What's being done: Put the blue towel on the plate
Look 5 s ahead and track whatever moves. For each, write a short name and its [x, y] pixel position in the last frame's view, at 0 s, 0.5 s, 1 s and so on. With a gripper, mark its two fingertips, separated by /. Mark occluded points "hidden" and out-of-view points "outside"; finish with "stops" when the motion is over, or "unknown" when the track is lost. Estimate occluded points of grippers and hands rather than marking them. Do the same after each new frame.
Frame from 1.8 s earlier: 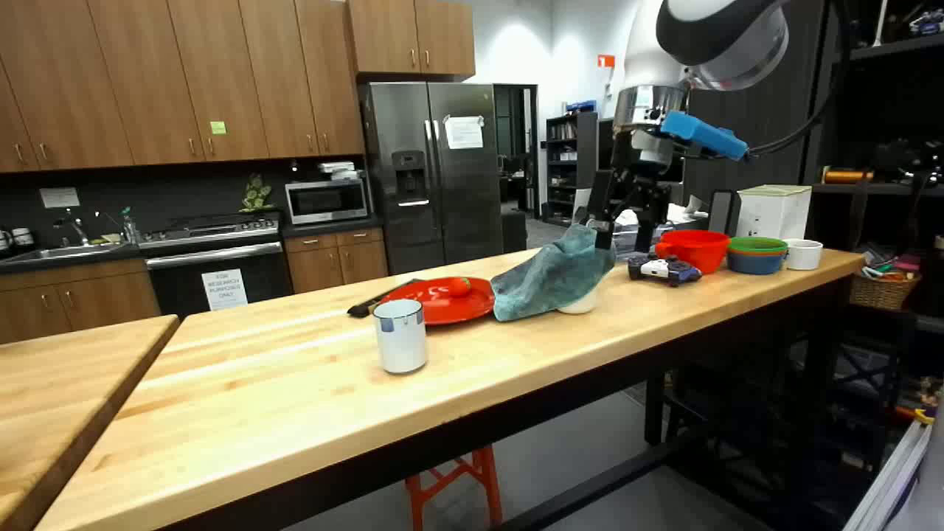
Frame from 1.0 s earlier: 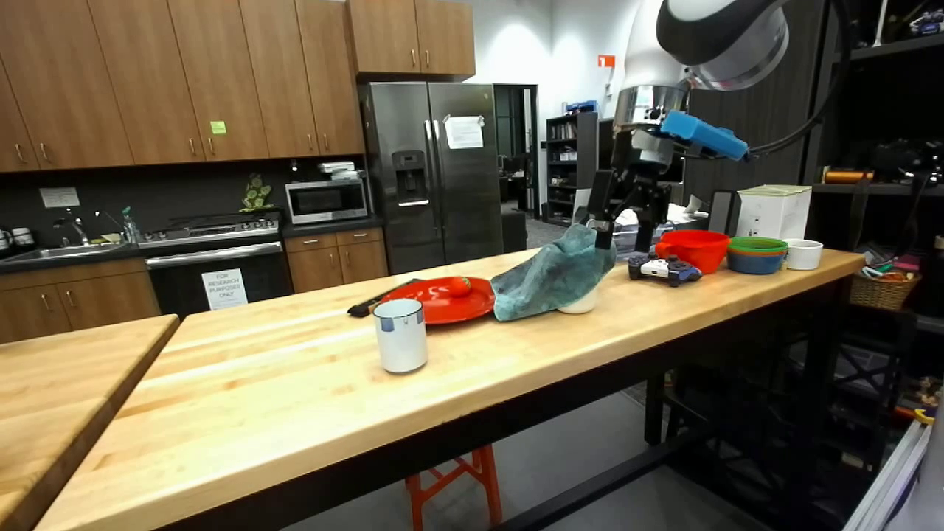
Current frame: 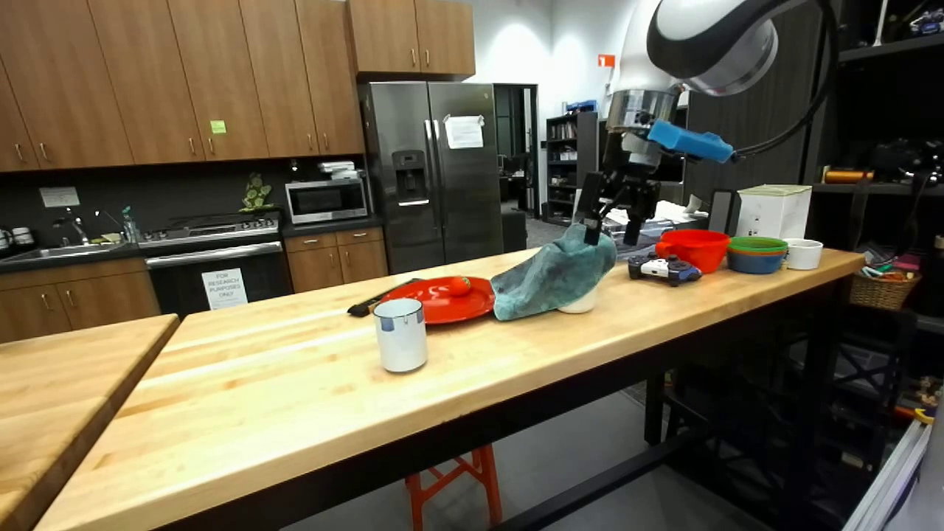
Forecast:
robot gripper: [590, 242]/[630, 245] [581, 234]/[620, 235] [577, 233]/[616, 233] [572, 234]/[609, 234] [575, 232]/[612, 224] [577, 230]/[613, 217] [575, 230]/[610, 217] [565, 230]/[598, 222] [562, 230]/[594, 224] [557, 236]/[591, 232] [555, 240]/[590, 237]

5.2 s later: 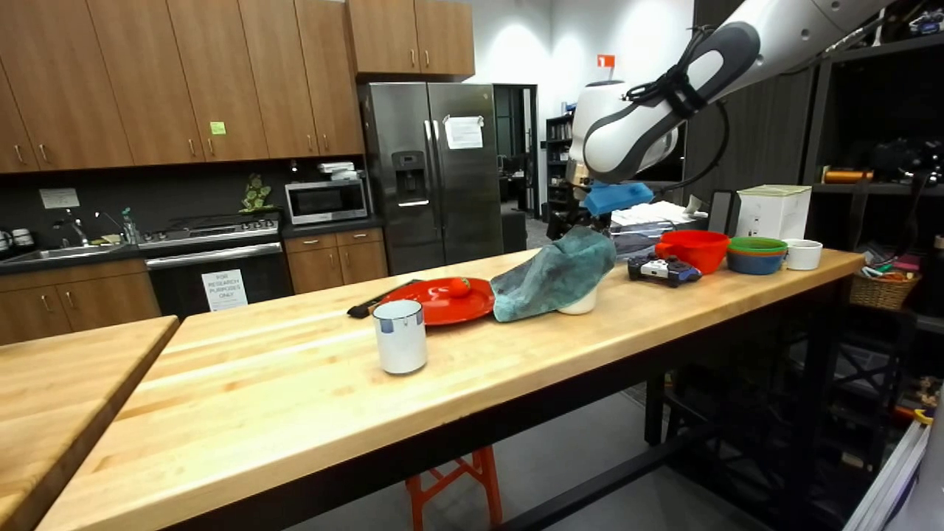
robot gripper: [555, 240]/[590, 237] [554, 243]/[591, 242] [553, 245]/[592, 246] [558, 249]/[598, 249] [565, 252]/[606, 251] [572, 256]/[615, 253] [574, 257]/[617, 254] [574, 257]/[617, 254] [574, 257]/[617, 254] [581, 252]/[621, 248] [581, 252]/[621, 248]

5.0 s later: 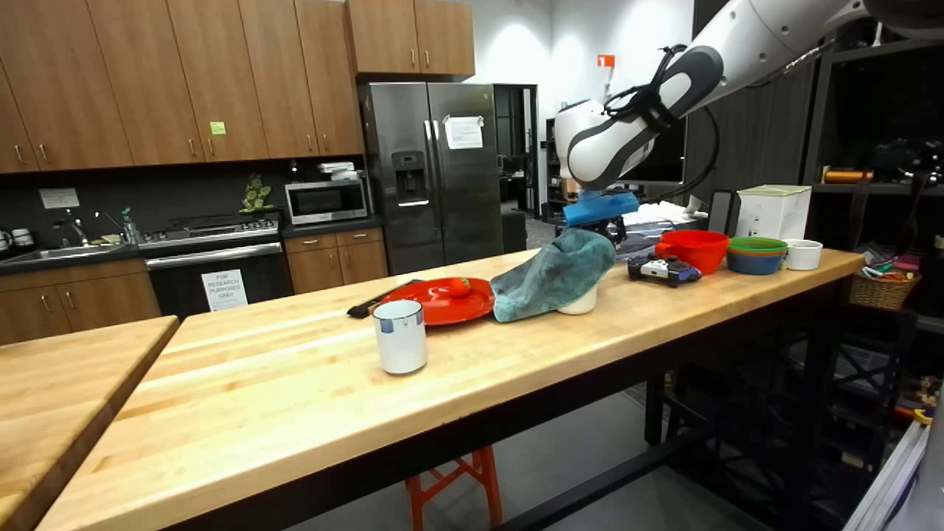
robot gripper: [581, 252]/[621, 248] [577, 270]/[617, 268] [577, 271]/[617, 269] [578, 277]/[618, 276] [578, 277]/[618, 276] [578, 277]/[618, 276] [587, 276]/[603, 276] [591, 276]/[597, 276] [587, 271]/[592, 271] [569, 250]/[576, 250] [554, 235]/[576, 232]

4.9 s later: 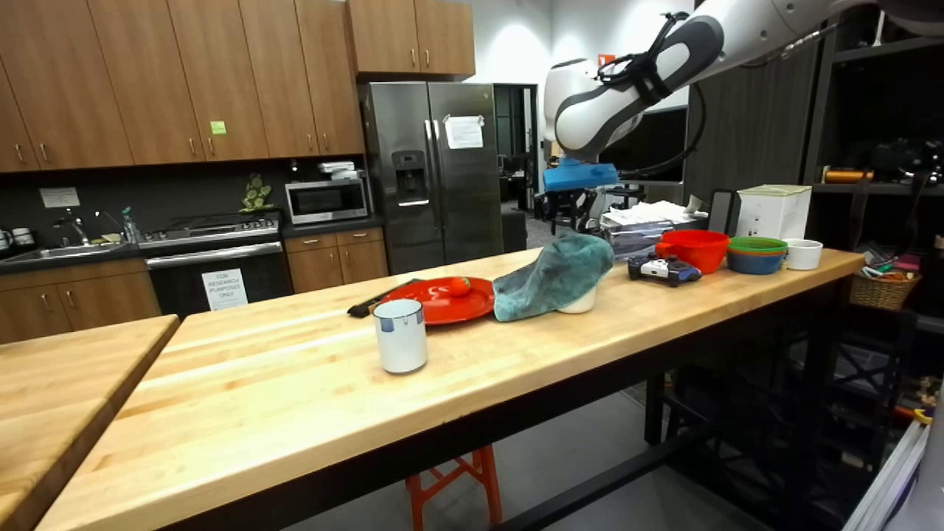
robot gripper: [555, 235]/[575, 232] [550, 237]/[581, 233] [550, 237]/[581, 233] [550, 237]/[581, 233] [548, 237]/[581, 234] [560, 240]/[596, 236] [563, 240]/[600, 236] [563, 240]/[600, 236] [563, 240]/[600, 236] [564, 241]/[601, 237] [569, 248]/[606, 244]

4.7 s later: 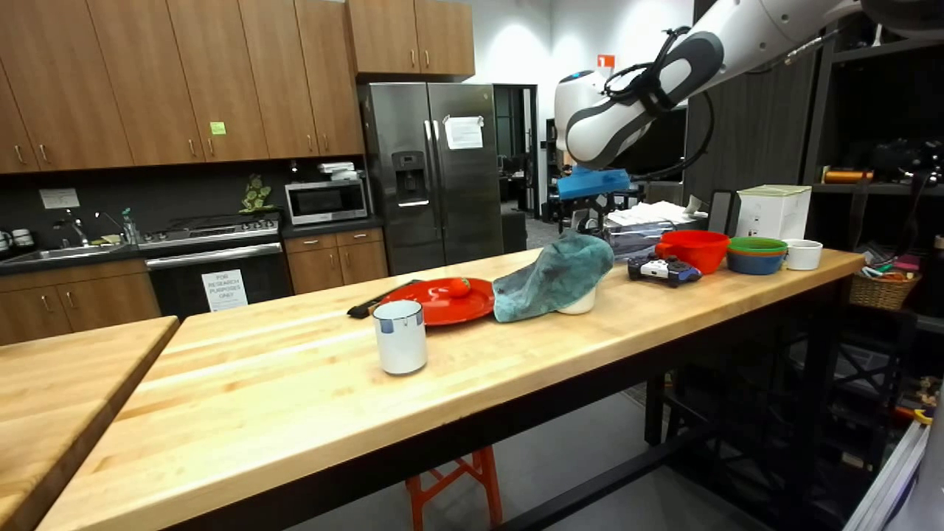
robot gripper: [565, 242]/[602, 237] [573, 253]/[610, 249] [582, 264]/[618, 261] [584, 270]/[622, 267] [586, 276]/[624, 273] [588, 276]/[620, 274] [590, 277]/[617, 275] [592, 277]/[613, 276] [596, 276]/[602, 276] [586, 259]/[592, 259] [551, 234]/[557, 234]

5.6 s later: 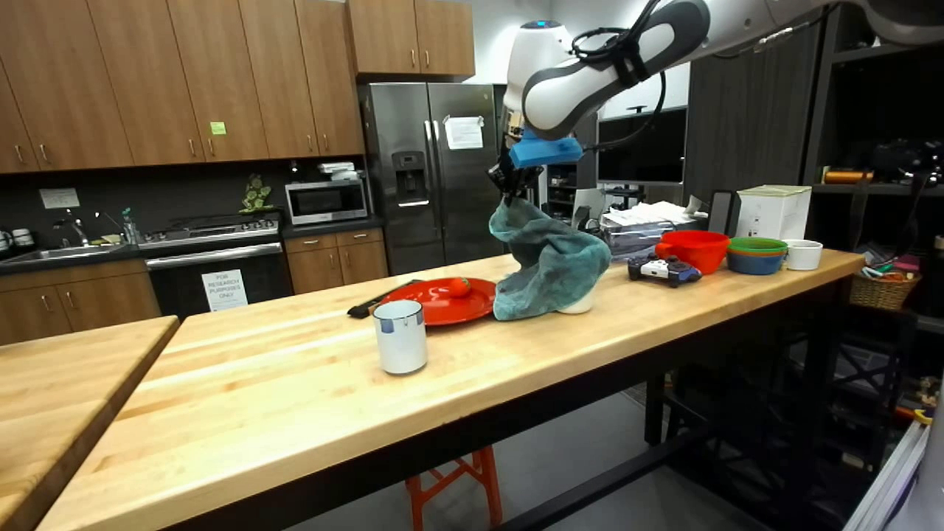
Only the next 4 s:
blue towel: [550, 265] [528, 264] [500, 268] [468, 277] [459, 287] [453, 296] stops
white container: [575, 279] [565, 277] [549, 276] [528, 278] [527, 283] stops
robot gripper: [506, 204]/[512, 204] [454, 220]/[459, 220] [411, 230]/[417, 230] [379, 236]/[385, 236] [373, 236]/[383, 235] stops

